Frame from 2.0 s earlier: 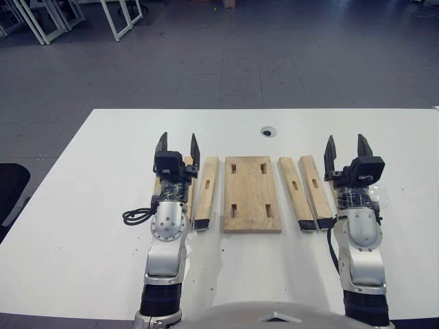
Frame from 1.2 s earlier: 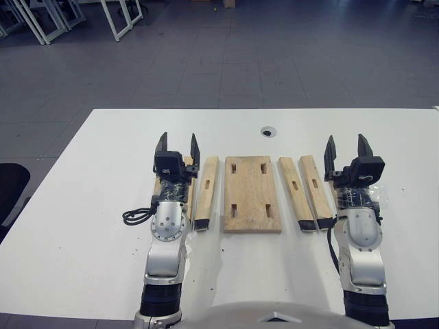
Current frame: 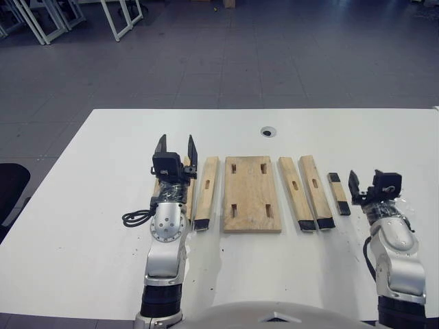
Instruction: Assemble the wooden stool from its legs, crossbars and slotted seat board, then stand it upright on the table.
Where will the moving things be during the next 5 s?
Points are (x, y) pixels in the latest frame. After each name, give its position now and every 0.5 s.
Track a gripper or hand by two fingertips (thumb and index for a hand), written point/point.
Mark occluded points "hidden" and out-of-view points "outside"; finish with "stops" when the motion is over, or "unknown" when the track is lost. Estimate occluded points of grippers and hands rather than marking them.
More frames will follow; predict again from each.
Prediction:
short wooden crossbar with black ends: (339, 194) (339, 194) (348, 149) (277, 157) (250, 161) (236, 158) (177, 158) (168, 173) (169, 173) (165, 171) (165, 170)
slotted wooden leg: (185, 193) (185, 193) (185, 193) (185, 193) (185, 193) (185, 193) (184, 193) (182, 193) (179, 195) (174, 194) (174, 193)
left gripper: (165, 134)/(190, 134) (165, 136)/(190, 136) (165, 141)/(187, 138) (225, 139)/(239, 136) (245, 142)/(253, 138) (225, 141)/(231, 138) (165, 144)/(172, 141) (153, 156)/(164, 157) (156, 155)/(167, 158) (157, 154)/(167, 156) (110, 25)/(121, 23)
right gripper: (351, 170)/(376, 169) (333, 203)/(347, 202) (345, 164)/(358, 163) (286, 174)/(295, 165) (264, 179)/(272, 166) (266, 185)/(277, 167) (274, 188)/(288, 169) stops

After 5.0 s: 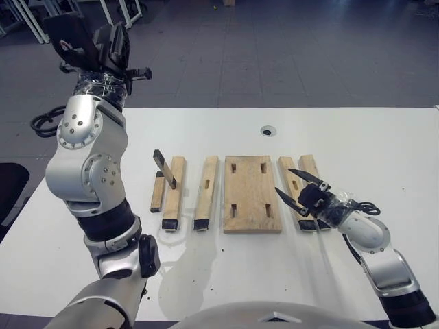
short wooden crossbar with black ends: (165, 170) (167, 169) (168, 168) (170, 167) (172, 167) (234, 116) (275, 114) (276, 116) (283, 132) (290, 133) (286, 134)
slotted wooden leg: (174, 193) (174, 192) (175, 192) (177, 191) (180, 191) (261, 151) (307, 154) (313, 156) (318, 163) (320, 159) (315, 157)
left gripper: (110, 25)/(121, 23) (120, 54)/(134, 54) (132, 89)/(148, 91) (149, 149)/(165, 150) (165, 209)/(182, 209) (217, 180)/(233, 188) (247, 183)/(260, 198) (248, 186)/(261, 202) (216, 133)/(222, 140) (229, 185)/(238, 202) (221, 192)/(228, 210)
right gripper: (275, 187)/(288, 169) (274, 189)/(287, 170) (274, 190)/(287, 171) (274, 189)/(287, 171) (274, 189)/(287, 171) (280, 171)/(281, 163) (292, 157)/(278, 152) (285, 167)/(280, 160) (290, 171)/(289, 165) (293, 167)/(296, 162) (289, 166)/(295, 160)

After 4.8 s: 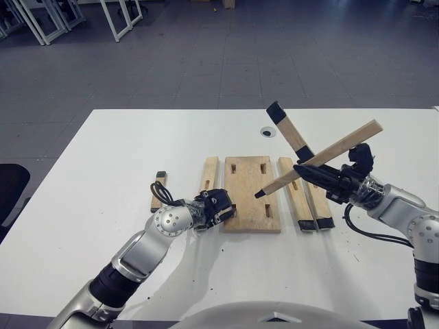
slotted wooden seat board: (252, 194) (237, 205) (232, 207) (235, 204) (240, 200) (245, 195) (250, 197) (247, 199) (243, 198) stops
short wooden crossbar with black ends: (291, 133) (278, 135) (270, 142) (266, 143) (265, 139) (267, 139) (271, 143) (273, 143) (270, 141) stops
slotted wooden leg: (320, 158) (307, 155) (300, 159) (294, 154) (293, 149) (296, 149) (301, 154) (302, 153) (300, 151) stops
slotted wooden leg: (206, 193) (198, 192) (192, 190) (191, 189) (190, 189) (189, 188) (189, 187) hidden (185, 186) stops
left gripper: (225, 191)/(235, 210) (215, 193)/(217, 210) (210, 188)/(208, 205) (211, 186)/(210, 203) (218, 172)/(219, 191) (225, 149)/(232, 169) (225, 136)/(235, 156) (223, 151)/(232, 169) (230, 154)/(240, 171) (228, 162)/(237, 178) (227, 168)/(236, 185)
right gripper: (293, 166)/(298, 161) (282, 165)/(290, 159) (278, 170)/(287, 162) (275, 166)/(284, 158) (274, 162)/(283, 153) (277, 162)/(286, 152) (282, 168)/(291, 157) (282, 167)/(292, 158) (275, 177)/(285, 166) outside (272, 99)/(289, 90)

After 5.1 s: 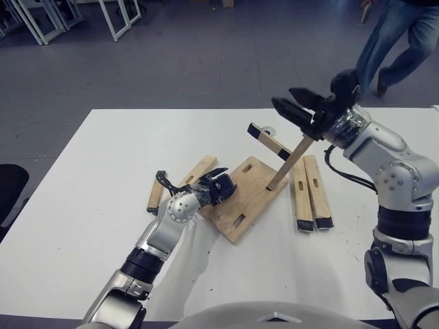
slotted wooden seat board: (243, 198) (243, 198) (244, 199) (251, 201) (261, 201) (267, 200) (268, 200) (269, 200) (269, 200) (272, 201) (278, 202)
short wooden crossbar with black ends: (270, 141) (270, 141) (267, 141) (263, 140) (261, 139) (261, 139) (262, 138) (262, 138) (262, 138) (262, 139) (266, 142)
slotted wooden leg: (299, 151) (299, 151) (297, 149) (293, 144) (291, 137) (290, 135) (291, 134) stops
slotted wooden leg: (302, 194) (302, 194) (302, 194) (302, 194) (302, 194) (304, 194) (304, 194) (305, 194) (305, 194) (307, 194) (312, 193)
slotted wooden leg: (318, 192) (318, 192) (318, 192) (320, 191) (329, 186) (319, 167) (273, 136) (236, 113) (230, 121) (217, 133) (219, 145)
left gripper: (228, 169)/(237, 185) (206, 157)/(217, 174) (200, 170)/(210, 187) (210, 191)/(218, 208) (225, 194)/(233, 212) (237, 179)/(246, 194) (253, 148)/(261, 154) (263, 124)/(272, 123) (252, 130)/(261, 130) (234, 139)/(243, 144) (232, 149)/(240, 156)
right gripper: (272, 99)/(289, 90) (338, 70)/(345, 58) (341, 131)/(353, 123) (321, 206)/(342, 204) (328, 204)/(349, 202) (322, 188)/(339, 184) (295, 174)/(307, 167) (272, 164)/(281, 154) (270, 171)/(278, 158) (285, 199)/(286, 179) (300, 216)/(296, 192)

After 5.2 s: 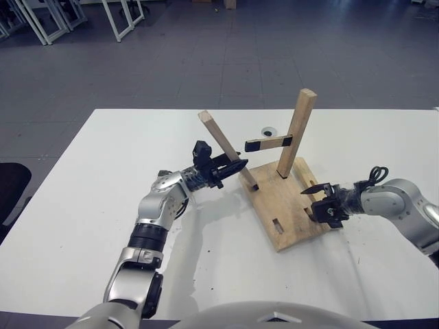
slotted wooden seat board: (283, 202) (283, 202) (284, 201) (284, 201) (286, 201) (286, 202) (281, 201) (276, 200) (272, 199) stops
slotted wooden leg: (228, 149) (230, 149) (240, 145) (242, 145) (244, 146) (246, 147) (243, 143) (241, 140) (239, 136) stops
left gripper: (241, 153)/(248, 161) (242, 153)/(249, 162) (250, 151)/(257, 162) (251, 152)/(258, 163) (253, 153)/(260, 164) (255, 148)/(262, 159) (256, 119)/(264, 126) (258, 89)/(265, 93) (246, 71)/(255, 72) (177, 96)/(196, 101) (149, 174)/(167, 176)
right gripper: (307, 215)/(300, 193) (303, 203)/(299, 180) (287, 144)/(300, 115) (254, 97)/(271, 66) (263, 95)/(281, 63) (262, 142)/(273, 117) (271, 164)/(282, 141) (280, 187)/(290, 164) (286, 199)/(297, 178) (282, 171)/(300, 153) (282, 165)/(301, 147)

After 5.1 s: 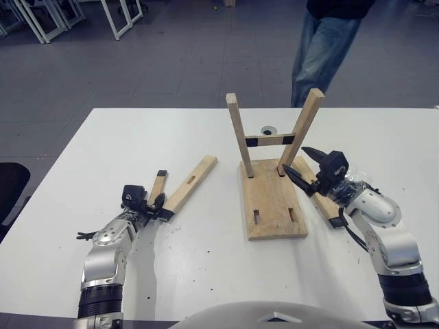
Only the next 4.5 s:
short wooden crossbar with black ends: (157, 191) (158, 190) (205, 130) (250, 139) (250, 137) (275, 124) (334, 164) (333, 167) (331, 169) (330, 171)
left gripper: (145, 193)/(163, 193) (151, 194)/(162, 194) (194, 134)/(207, 143) (237, 141)/(248, 154) (237, 138)/(248, 151) (233, 134)/(248, 154) (216, 148)/(230, 164) stops
right gripper: (283, 164)/(301, 147) (276, 171)/(295, 156) (270, 149)/(277, 146) (252, 114)/(261, 114) (254, 121)/(262, 119) (281, 108)/(291, 107) (335, 154)/(344, 151) (334, 158)/(343, 155) (332, 163)/(341, 159) (331, 168)/(340, 163)
hand on the right: outside (250, 23)/(245, 31) (224, 16)/(219, 29) (185, 1)/(180, 6) outside outside outside outside outside outside

